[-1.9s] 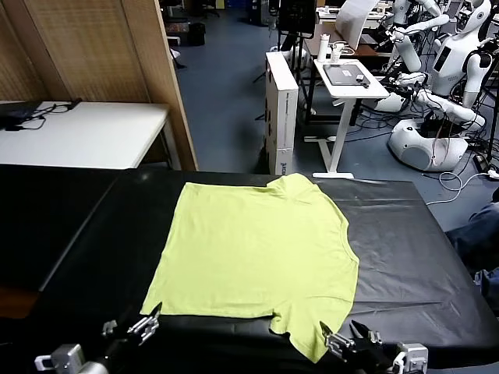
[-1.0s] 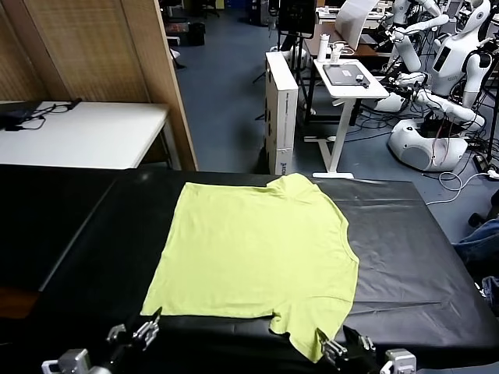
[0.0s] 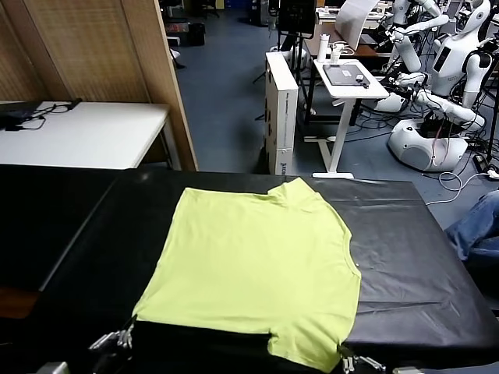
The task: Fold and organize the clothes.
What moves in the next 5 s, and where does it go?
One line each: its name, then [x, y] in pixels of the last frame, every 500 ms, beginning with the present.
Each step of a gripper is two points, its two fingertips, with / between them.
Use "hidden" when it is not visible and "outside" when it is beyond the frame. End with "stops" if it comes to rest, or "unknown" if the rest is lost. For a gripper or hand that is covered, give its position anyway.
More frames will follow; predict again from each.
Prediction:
lime green T-shirt: [259, 269] [258, 256] [257, 243] [256, 236] [256, 235] [256, 235] [257, 235] [257, 235] [254, 243] [250, 256] [246, 265]
robot's left gripper: [136, 311]/[139, 311] [144, 282]/[147, 281] [152, 256]/[155, 255] [155, 243]/[158, 243] [158, 241]/[160, 240] [145, 247]/[169, 243] [146, 264]/[174, 259] [150, 269]/[177, 265] [155, 270]/[158, 269] [140, 286]/[143, 286] [124, 299]/[136, 298]
robot's right gripper: [338, 326]/[335, 327] [335, 272]/[332, 273] [334, 238]/[332, 238] [350, 234]/[321, 237] [349, 237]/[321, 240] [349, 248]/[330, 253] [350, 275]/[347, 276] [349, 277]/[346, 278] [358, 286]/[349, 288] [368, 301]/[337, 311] [365, 315]/[333, 327]

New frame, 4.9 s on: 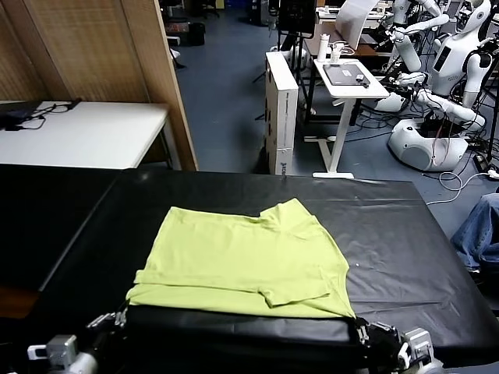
robot's left gripper: [129, 298]/[134, 298] [104, 308]/[138, 304] [125, 246]/[154, 242] [146, 211]/[172, 210] [152, 207]/[177, 205] [163, 206]/[187, 204] [165, 207]/[189, 206] [173, 210]/[182, 209] [174, 210]/[176, 210] [167, 209]/[169, 209] [166, 231]/[168, 231]
robot's right gripper: [365, 314]/[333, 326] [359, 296]/[327, 307] [350, 227]/[322, 234] [333, 209]/[308, 214] [328, 206]/[304, 212] [327, 209]/[303, 215] [313, 212]/[311, 213] [312, 213]/[310, 214] [312, 204]/[310, 205] [321, 203]/[318, 203] [334, 238]/[332, 239]

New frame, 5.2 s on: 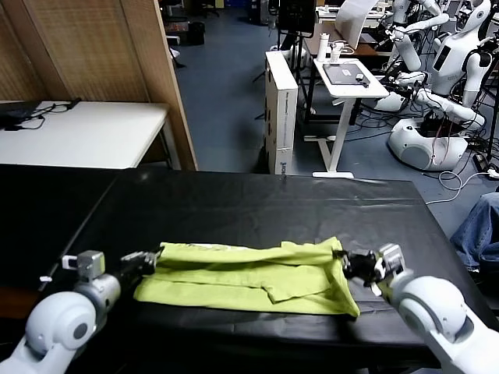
robot's left gripper: [166, 244]/[168, 244] [154, 265]/[157, 265] [138, 272]/[161, 271] [143, 256]/[172, 253] [147, 245]/[174, 241] [150, 249]/[176, 245] [163, 247]/[166, 246] [156, 243]/[159, 242] [132, 246]/[160, 242] [131, 257]/[157, 253] [136, 267]/[162, 262]
robot's right gripper: [333, 254]/[330, 255] [342, 271]/[315, 287] [345, 269]/[317, 284] [353, 247]/[325, 252] [355, 246]/[330, 247] [342, 246]/[339, 246] [341, 244]/[336, 245] [354, 239]/[327, 240] [353, 225]/[327, 226] [369, 232]/[341, 232] [371, 232]/[342, 233]

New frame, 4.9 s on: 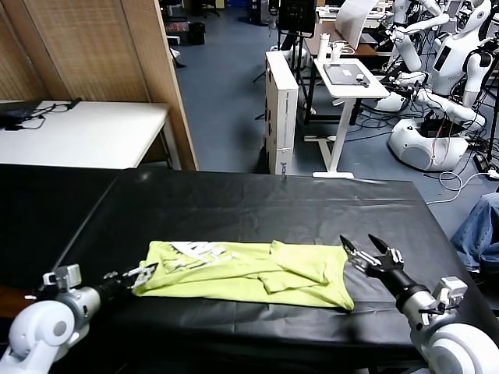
lime green T-shirt: [243, 272] [243, 272] [245, 272] [239, 272] [233, 271] [231, 271] [243, 271] [247, 271] stops
robot's left gripper: [134, 265]/[159, 261] [145, 269]/[169, 264] [156, 270]/[166, 268] [147, 266]/[150, 266] [116, 253]/[119, 252] [194, 252]/[198, 252] [248, 251]/[251, 251] [268, 254]/[271, 254] [284, 256]/[287, 256] [286, 265]/[290, 265] [255, 253]/[282, 253]
robot's right gripper: [370, 232]/[341, 233] [369, 233]/[339, 234] [365, 235]/[335, 237] [369, 242]/[339, 243] [374, 243]/[344, 243] [379, 254]/[346, 257] [379, 264]/[346, 267] [377, 265]/[343, 269] [376, 266]/[343, 269] [369, 265]/[337, 271] [332, 268]/[303, 282]

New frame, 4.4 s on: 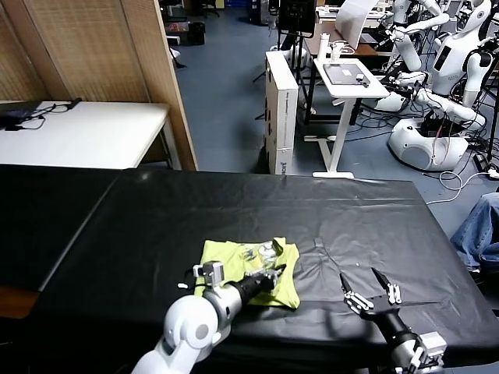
lime green T-shirt: [249, 273] [250, 273] [250, 273] [250, 273] [250, 273] [250, 273] [251, 273] [234, 267] [154, 250] [138, 242] [182, 253]
robot's left gripper: [285, 263]/[288, 263] [267, 257]/[293, 258] [196, 243]/[223, 243] [176, 243]/[203, 241] [188, 253]/[215, 248] [193, 259]/[219, 253] [199, 264]/[222, 258] [206, 257]/[210, 255] [152, 237]/[155, 236] [109, 206]/[113, 206] [215, 246]/[219, 246]
robot's right gripper: [373, 265]/[341, 270] [342, 266]/[312, 278] [307, 277]/[281, 298] [320, 268]/[292, 285] [329, 259]/[299, 274] [329, 259]/[300, 274] [329, 259]/[300, 274] [331, 259]/[301, 274] [332, 261]/[302, 275] [330, 267]/[300, 279] [329, 269]/[299, 281]

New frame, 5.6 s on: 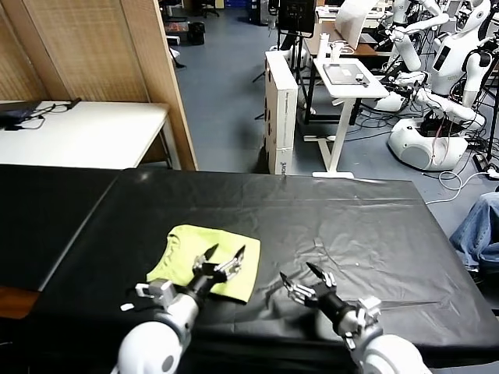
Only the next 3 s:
lime green T-shirt: [207, 262] [207, 262] [208, 261] [226, 260] [244, 259] [251, 259] [251, 259]
robot's left gripper: [231, 250]/[252, 251] [189, 239]/[218, 240] [171, 238]/[200, 237] [157, 240]/[187, 237] [147, 238]/[177, 234] [133, 241]/[166, 238] [118, 259]/[154, 259]
robot's right gripper: [313, 268]/[285, 279] [278, 257]/[252, 264] [255, 266]/[247, 268] [277, 257]/[274, 257] [311, 249]/[290, 254] [340, 233]/[310, 244] [379, 258]/[341, 268]

